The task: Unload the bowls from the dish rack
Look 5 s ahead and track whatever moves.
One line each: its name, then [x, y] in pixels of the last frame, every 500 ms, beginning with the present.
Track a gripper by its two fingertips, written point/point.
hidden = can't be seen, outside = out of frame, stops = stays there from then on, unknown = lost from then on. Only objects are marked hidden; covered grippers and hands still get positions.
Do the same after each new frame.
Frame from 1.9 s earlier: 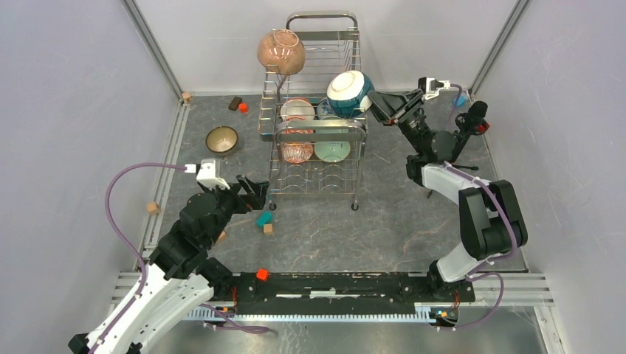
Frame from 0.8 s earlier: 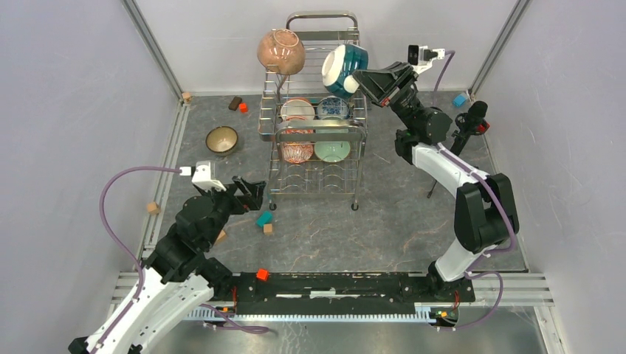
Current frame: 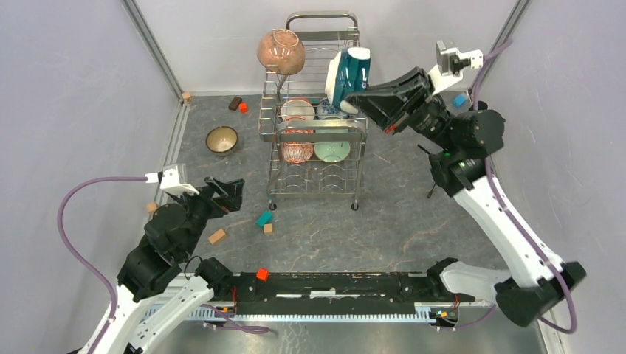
teal and white bowl: [348, 79] [329, 149] [325, 206] [335, 238] [338, 249] [335, 255] [332, 261] [330, 264] [329, 264] [326, 264] [321, 262]
robot's left gripper: [217, 184]/[242, 179] [215, 192]/[242, 186] [215, 198]/[241, 192] [241, 210]/[267, 209] [253, 224]/[276, 223] [270, 233]/[292, 236] [284, 243]/[307, 251] [294, 248]/[316, 259] [300, 254]/[313, 261] [310, 258]/[313, 259] [309, 257]/[310, 258]
robot's right gripper: [350, 92]/[350, 91] [332, 169]/[332, 168] [311, 234]/[311, 234] [333, 257]/[333, 257] [337, 270]/[337, 270] [336, 270]/[336, 270] [337, 277]/[337, 276] [333, 280]/[333, 280] [335, 280]/[334, 279] [333, 281]/[332, 279] [333, 291]/[327, 264]

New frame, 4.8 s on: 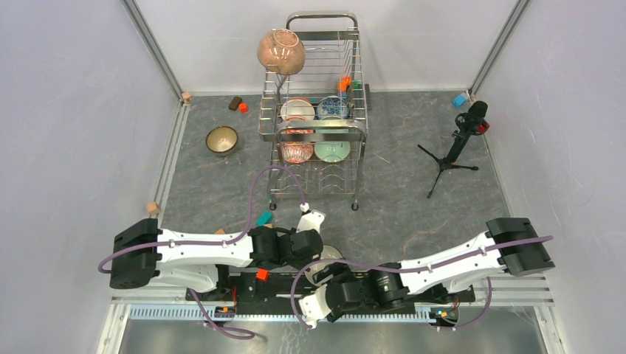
teal and white bowl: [324, 264] [314, 258] [310, 252] [309, 248] [308, 247] [311, 248] [316, 250] [322, 253] [331, 257] [358, 244] [381, 209]
robot's left gripper: [309, 258]/[310, 259] [300, 252]/[301, 252] [286, 249]/[287, 249] [290, 246]/[292, 246] [290, 246]/[291, 246] [293, 247]/[295, 247] [300, 249]/[303, 249] [307, 249]/[309, 249] [304, 247]/[327, 249] [297, 241]/[320, 244] [282, 237]/[306, 239]
robot's right gripper: [334, 290]/[326, 266] [324, 281]/[331, 250] [326, 244]/[341, 234] [321, 244]/[335, 236] [322, 243]/[327, 239] [326, 241]/[329, 239] [330, 243]/[336, 239] [338, 237]/[338, 237] [341, 244]/[341, 244] [376, 234]/[376, 234] [404, 209]/[404, 209]

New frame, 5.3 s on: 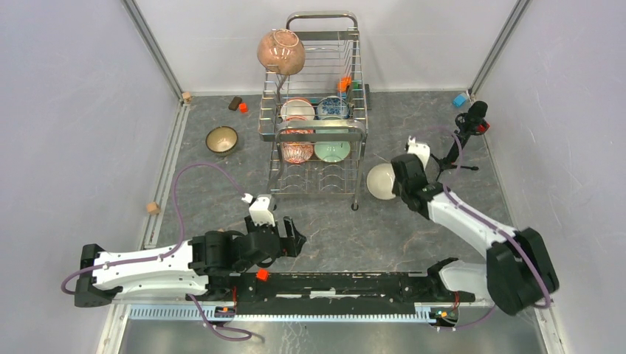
teal and white bowl: [383, 182] [389, 133] [393, 121] stops
robot's left gripper: [279, 236]/[304, 237] [274, 234]/[299, 234] [271, 234]/[296, 233] [269, 234]/[294, 233] [267, 234]/[292, 233] [264, 235]/[289, 234] [255, 207]/[283, 208] [236, 153]/[270, 157] [227, 86]/[262, 81] [232, 67]/[242, 48] [253, 67]/[253, 48]
robot's right gripper: [403, 182]/[403, 182] [407, 132]/[407, 132] [412, 125]/[412, 125] [410, 128]/[410, 128] [407, 127]/[409, 128] [402, 126]/[415, 132] [410, 83]/[430, 93] [410, 95]/[431, 102] [372, 77]/[392, 69] [341, 89]/[357, 79] [361, 120]/[375, 108]

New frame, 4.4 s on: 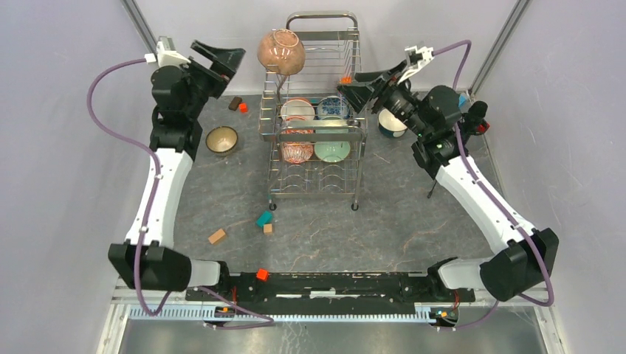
large pinkish-brown bowl: [281, 52] [281, 52] [281, 52] [281, 52] [281, 52] [282, 51] [282, 51] [284, 49] [288, 46] [291, 42] [298, 35]
robot's left gripper: [232, 70]/[245, 52] [252, 66]/[252, 47] [253, 60]/[252, 43] [255, 62]/[254, 45] [258, 58]/[254, 43] [265, 52]/[261, 40] [270, 50]/[265, 39] [273, 45]/[269, 39] [279, 36]/[277, 33] [283, 27]/[282, 25] [290, 21]/[290, 20]
robot's right gripper: [341, 84]/[357, 74] [359, 117]/[373, 106] [365, 127]/[380, 114] [383, 145]/[402, 127] [375, 150]/[393, 135] [375, 151]/[393, 136] [374, 154]/[392, 138] stops

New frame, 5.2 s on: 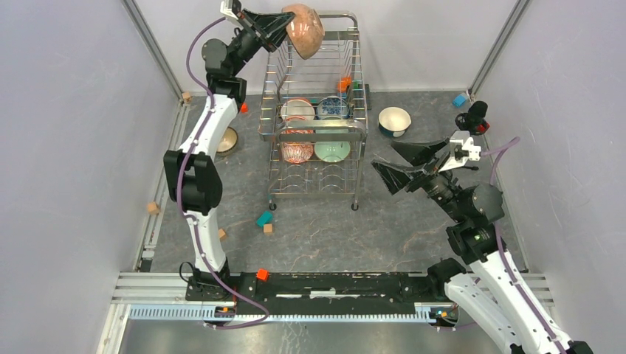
large pinkish-brown bowl: [302, 31] [310, 45] [310, 83] [303, 145] [309, 186] [308, 217] [306, 238] [317, 250] [324, 253] [329, 255] [329, 255]
robot's left gripper: [296, 15]/[295, 14] [307, 11]/[307, 10] [309, 83]/[309, 83] [305, 149]/[306, 150] [329, 208]/[330, 209] [315, 240]/[316, 241] [316, 260]/[317, 262] [321, 271]/[321, 273] [326, 272]/[326, 273] [328, 278]/[328, 279] [328, 278]/[328, 280]
robot's right gripper: [375, 159]/[393, 142] [396, 161]/[419, 149] [402, 176]/[428, 166] [391, 189]/[416, 183] [387, 202]/[412, 198] [382, 215]/[406, 213] [377, 222]/[399, 220] [370, 234]/[388, 228] [361, 239]/[377, 229] [348, 244]/[362, 231] [347, 251]/[357, 241]

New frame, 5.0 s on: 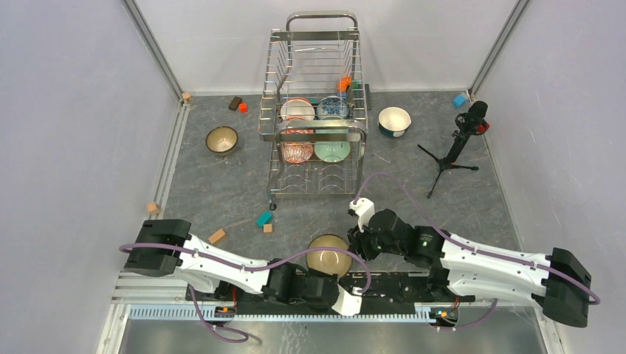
large pinkish-brown bowl: [329, 255] [330, 256] [332, 257] [337, 263] [343, 263] [345, 263] [346, 263] [347, 263] [355, 262] [372, 241] [390, 204]
robot's left gripper: [328, 278]/[328, 280] [329, 278]/[329, 279] [331, 273]/[330, 281] [330, 255]/[331, 286] [312, 243]/[329, 270] [314, 255]/[328, 263] [322, 255]/[323, 256] [325, 254]/[326, 255] [325, 253]/[333, 256] [310, 244]/[337, 254] [293, 237]/[320, 246]
robot's right gripper: [347, 251]/[356, 242] [343, 252]/[351, 243] [344, 251]/[348, 248] [349, 250]/[350, 248] [353, 250]/[355, 248] [357, 249]/[358, 248] [353, 250]/[359, 244] [357, 252]/[363, 246] [365, 251]/[365, 251] [387, 232]/[387, 232] [415, 202]/[415, 202]

